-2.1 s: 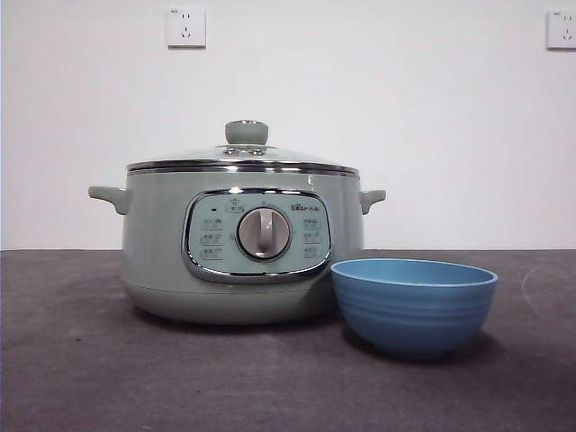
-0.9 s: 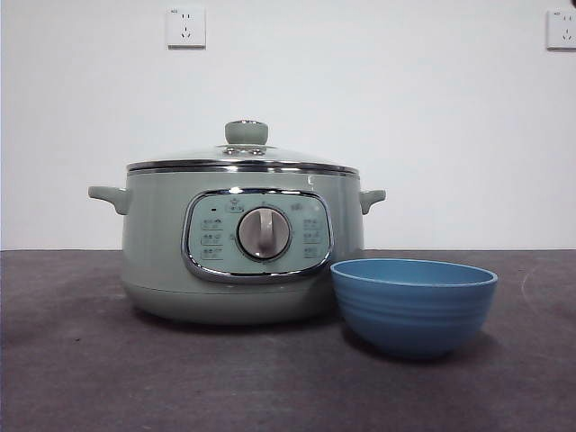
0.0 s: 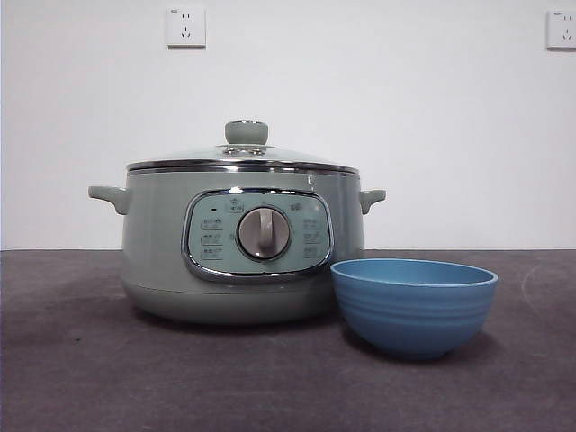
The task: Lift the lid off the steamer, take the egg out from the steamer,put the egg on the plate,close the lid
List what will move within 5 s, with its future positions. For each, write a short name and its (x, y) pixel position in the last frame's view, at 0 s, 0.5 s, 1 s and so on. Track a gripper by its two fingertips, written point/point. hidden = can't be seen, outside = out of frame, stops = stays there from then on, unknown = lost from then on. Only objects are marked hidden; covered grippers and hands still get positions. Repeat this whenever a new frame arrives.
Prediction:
glass steamer lid with knob: (243, 155) (243, 155) (243, 155) (243, 155) (243, 155) (243, 155) (243, 155) (243, 155) (232, 107) (218, 45) hidden
left gripper: outside outside outside outside (181, 53)/(211, 44) (227, 124)/(284, 110) (224, 145)/(274, 141) (227, 142)/(267, 140) (212, 90)/(255, 87) (193, 20)/(239, 16) outside
right gripper: outside (528, 14)/(536, 20) (533, 24)/(541, 31) (533, 24)/(541, 31) (533, 24)/(541, 31) (533, 24)/(541, 31) (533, 24)/(541, 31) (533, 24)/(541, 31) (522, 18)/(529, 25) (459, 30)/(464, 36) (335, 99)/(362, 106)

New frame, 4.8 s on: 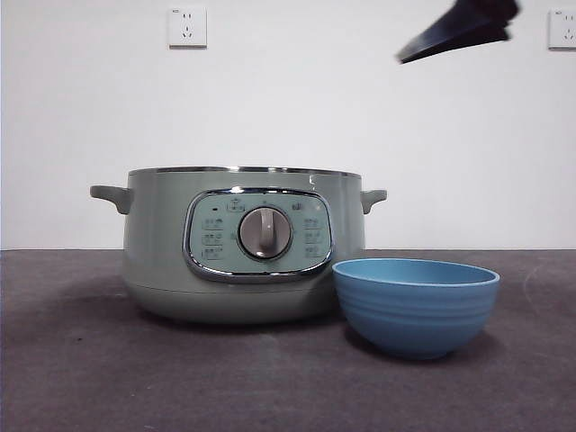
brown egg: hidden hidden hidden hidden hidden (346, 2) (419, 84) (413, 231) (409, 286) hidden hidden
right gripper: (397, 57)/(402, 62) (259, 151)/(312, 160) (215, 220)/(272, 229) (223, 236)/(264, 243) (225, 227)/(265, 233) (318, 14)/(363, 16) (386, 81)/(446, 76) (380, 228)/(437, 223) (372, 286)/(431, 284) (369, 299)/(424, 297) (354, 219)/(414, 230)

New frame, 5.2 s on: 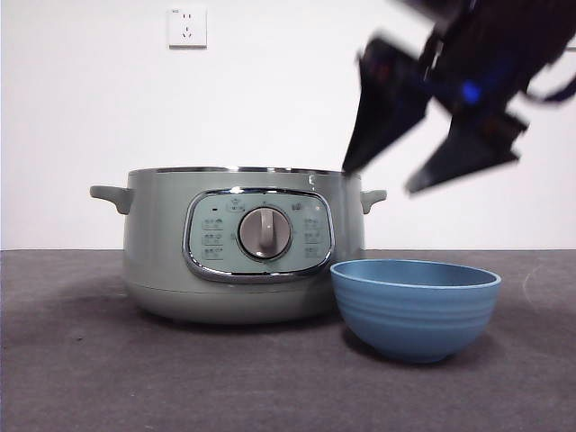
glass steamer lid with knob: hidden (163, 5) (222, 79) (241, 132) (243, 144) (244, 148) (245, 154) stops
left gripper: outside outside (207, 48)/(254, 51) (225, 108)/(270, 110) (228, 123)/(272, 124) (228, 129)/(272, 130) (229, 142)/(271, 141) (227, 143)/(272, 142) (217, 124)/(269, 118) (203, 92)/(264, 77) outside

